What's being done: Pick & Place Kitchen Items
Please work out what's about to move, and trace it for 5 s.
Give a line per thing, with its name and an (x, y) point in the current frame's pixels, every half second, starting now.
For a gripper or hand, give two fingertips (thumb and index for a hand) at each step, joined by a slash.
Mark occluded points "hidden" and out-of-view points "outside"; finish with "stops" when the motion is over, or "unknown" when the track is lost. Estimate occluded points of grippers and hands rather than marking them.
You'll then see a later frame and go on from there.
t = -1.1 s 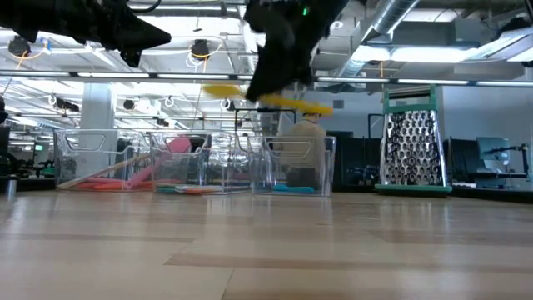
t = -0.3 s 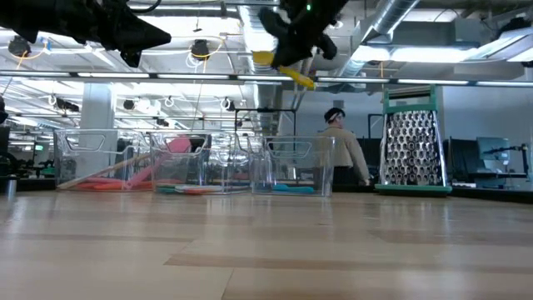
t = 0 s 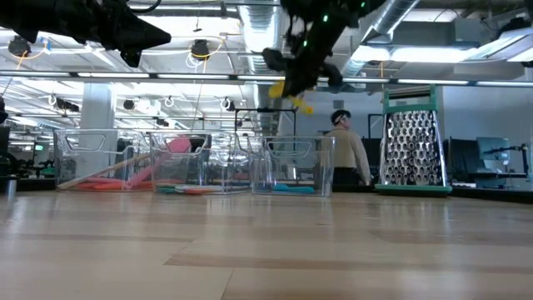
yellow plastic utensil: (290, 97) (296, 154) (299, 170) (299, 171) (297, 174) (291, 187) stops
hand on the left: (366, 183)/(367, 187) (352, 183)/(351, 187) (346, 183)/(344, 187) (356, 180)/(354, 186) (399, 180)/(398, 187) (478, 174)/(478, 183) outside outside outside outside outside
robot's left gripper: (170, 38)/(170, 38) (170, 38)/(170, 38) (170, 38)/(170, 38) (170, 38)/(170, 38) (170, 38)/(170, 38) (170, 38)/(170, 38) (170, 38)/(170, 38) (169, 36)/(169, 36) (170, 33)/(170, 33) (170, 32)/(170, 32) (136, 1)/(136, 1)
robot's right gripper: (284, 95)/(285, 96) (287, 153)/(288, 153) (291, 170)/(292, 170) (290, 172)/(291, 172) (288, 172)/(292, 172) (283, 152)/(292, 153) (268, 120)/(268, 120) (249, 103)/(249, 103) (257, 55)/(257, 55) (292, 20)/(292, 20) (338, 1)/(338, 1)

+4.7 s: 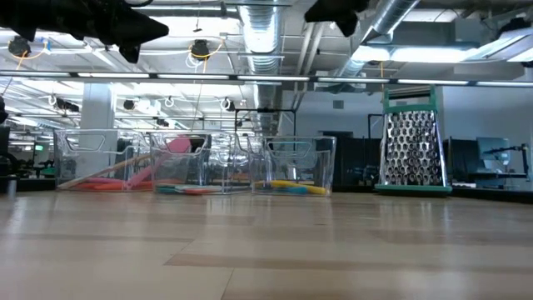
robot's left gripper: (168, 31)/(168, 31) outside outside (112, 12)/(112, 12) (112, 12)/(112, 12) (112, 11)/(112, 11) (112, 12)/(112, 11) (112, 11)/(112, 10) (126, 62)/(126, 62) (130, 87)/(129, 87) (129, 97)/(129, 97)
robot's right gripper: (304, 17)/(304, 17) outside outside outside (424, 3)/(424, 3) (422, 46)/(422, 46) (431, 66)/(431, 66) stops

